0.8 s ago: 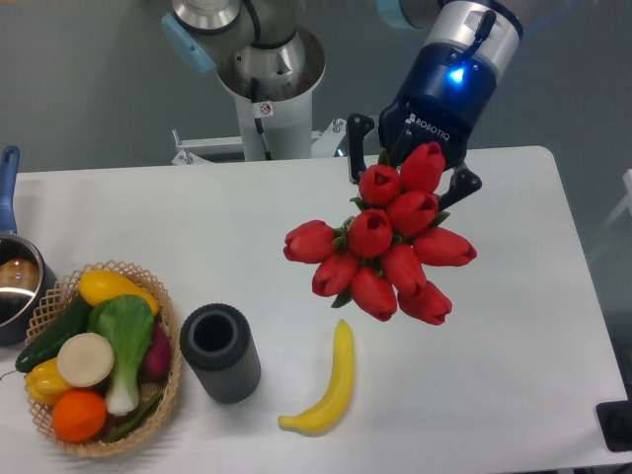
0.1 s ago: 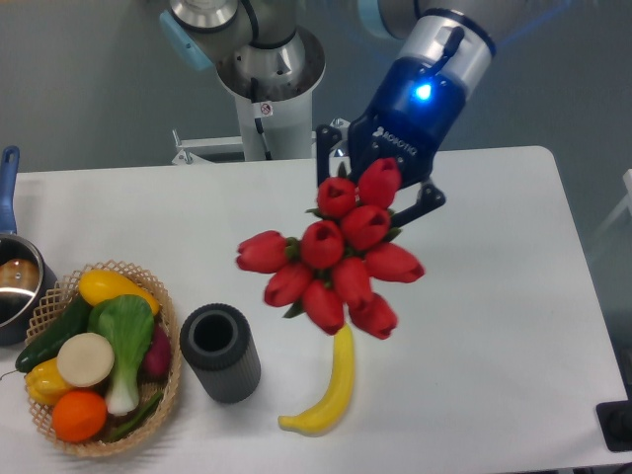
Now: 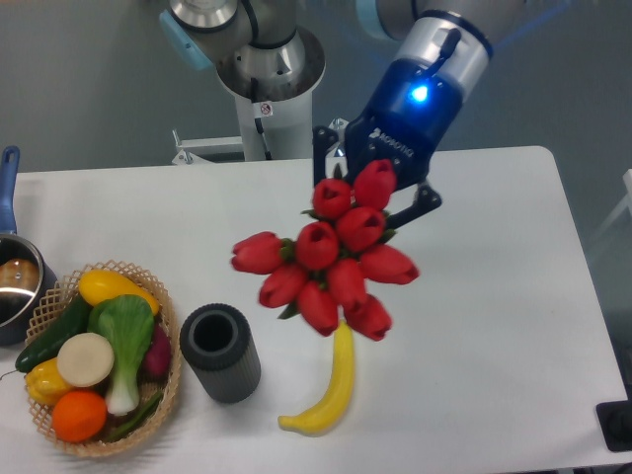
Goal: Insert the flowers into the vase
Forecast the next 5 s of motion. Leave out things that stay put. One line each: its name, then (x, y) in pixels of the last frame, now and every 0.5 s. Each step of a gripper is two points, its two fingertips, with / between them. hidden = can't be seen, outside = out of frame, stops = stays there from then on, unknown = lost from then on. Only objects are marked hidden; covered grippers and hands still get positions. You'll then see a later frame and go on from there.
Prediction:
red tulip bouquet: (328, 251) (218, 291) (159, 312) (111, 334) (102, 355) (102, 374) (107, 381) (123, 382) (143, 364) (156, 342) (158, 341)
gripper: (339, 259)/(317, 246) (249, 298)/(229, 283) (184, 322)/(167, 305) (159, 337)/(143, 318) (145, 354)/(130, 336) (144, 370)/(130, 351) (145, 373)/(131, 355) (156, 373)/(142, 354) (175, 370)/(161, 351) (182, 343)/(172, 325) (183, 346)/(173, 328)

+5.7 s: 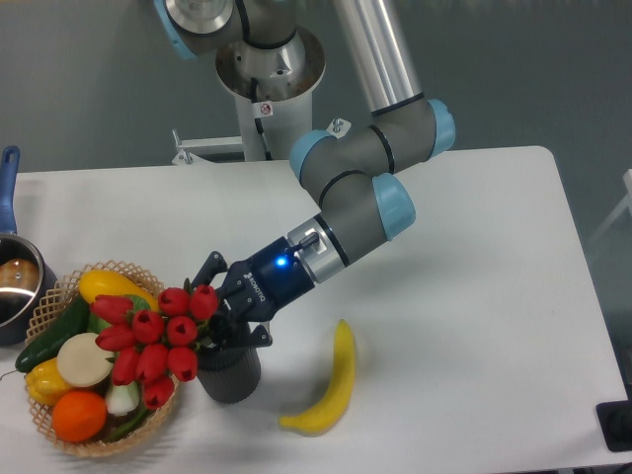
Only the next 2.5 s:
red tulip bouquet: (161, 340) (172, 340) (179, 326) (183, 322) (186, 321) (189, 321)
gripper: (184, 348)/(172, 327) (192, 355)/(173, 321) (213, 362)/(181, 305) (252, 358)/(213, 306) (300, 348)/(254, 305) (380, 294)/(324, 265)

